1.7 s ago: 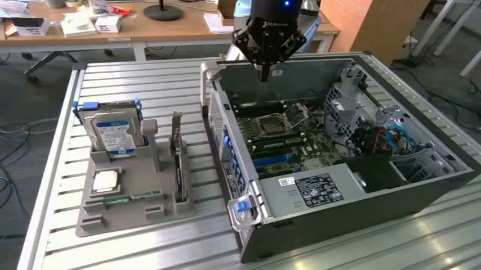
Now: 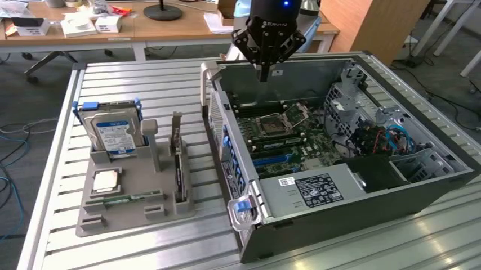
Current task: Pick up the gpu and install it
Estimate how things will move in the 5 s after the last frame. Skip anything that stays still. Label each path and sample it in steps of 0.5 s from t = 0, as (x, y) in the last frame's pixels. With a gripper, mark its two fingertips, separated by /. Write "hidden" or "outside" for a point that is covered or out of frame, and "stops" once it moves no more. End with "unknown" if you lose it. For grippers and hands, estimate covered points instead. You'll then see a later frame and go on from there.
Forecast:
gripper: (261, 79)/(261, 79) (259, 80)/(259, 80) (255, 80)/(255, 80) (251, 80)/(251, 80) (247, 81)/(247, 81) (243, 81)/(243, 81) (239, 81)/(239, 81) (235, 82)/(235, 82) (231, 82)/(231, 82) (228, 83)/(227, 83) (224, 83)/(224, 83)

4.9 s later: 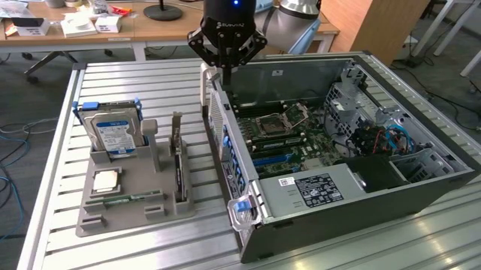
gripper: (225, 83)/(225, 83) (221, 83)/(221, 83) (217, 84)/(216, 84) (211, 84)/(211, 84) (204, 85)/(204, 85) (197, 86)/(197, 86) (190, 87)/(190, 87) (184, 87)/(183, 87) (177, 88)/(176, 88) (171, 89)/(171, 89) (171, 89)/(170, 89)

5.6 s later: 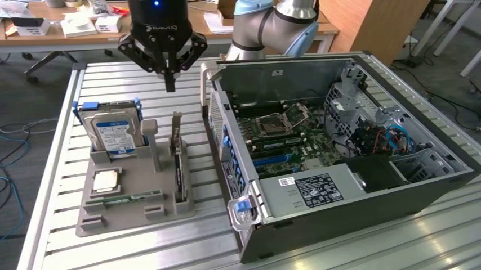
gripper: (171, 89)/(170, 89) (171, 91)/(171, 91) (171, 93)/(171, 93) (172, 95)/(171, 95) (172, 97)/(172, 97) (172, 99)/(172, 99) (173, 102)/(172, 102) (172, 106)/(172, 106) (169, 109)/(169, 109) stops

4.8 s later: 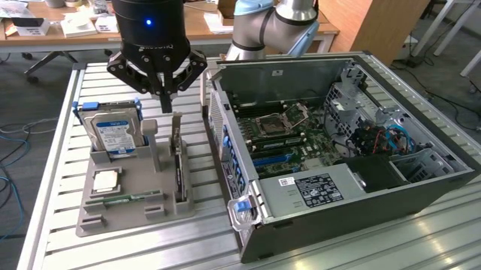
gripper: (167, 110)/(167, 110) (167, 110)/(167, 110) (167, 110)/(167, 110) (167, 110)/(167, 110) (171, 110)/(163, 111) (177, 109)/(157, 111) (179, 109)/(155, 111) stops

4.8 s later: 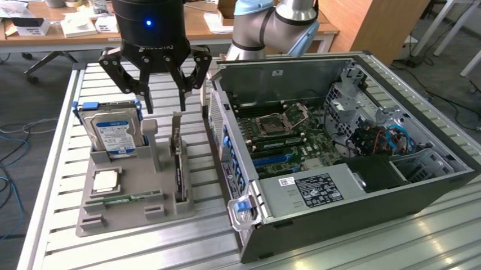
gripper: (181, 108)/(152, 111) (182, 111)/(153, 114) (182, 115)/(153, 118) (182, 119)/(154, 121) (183, 122)/(155, 124) (183, 125)/(155, 127) (183, 127)/(156, 130) stops

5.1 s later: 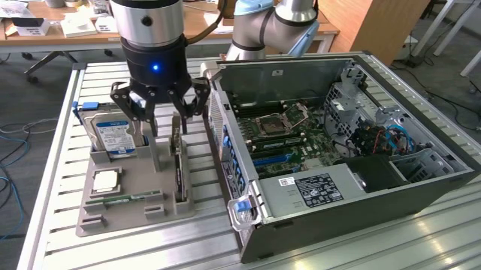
gripper: (183, 131)/(156, 134) (183, 133)/(157, 136) (184, 135)/(157, 138) (184, 138)/(158, 141) (184, 141)/(158, 144) (184, 143)/(159, 146) (184, 143)/(159, 146) (184, 144)/(159, 147) (184, 145)/(159, 148) (185, 147)/(160, 150) (185, 150)/(160, 153)

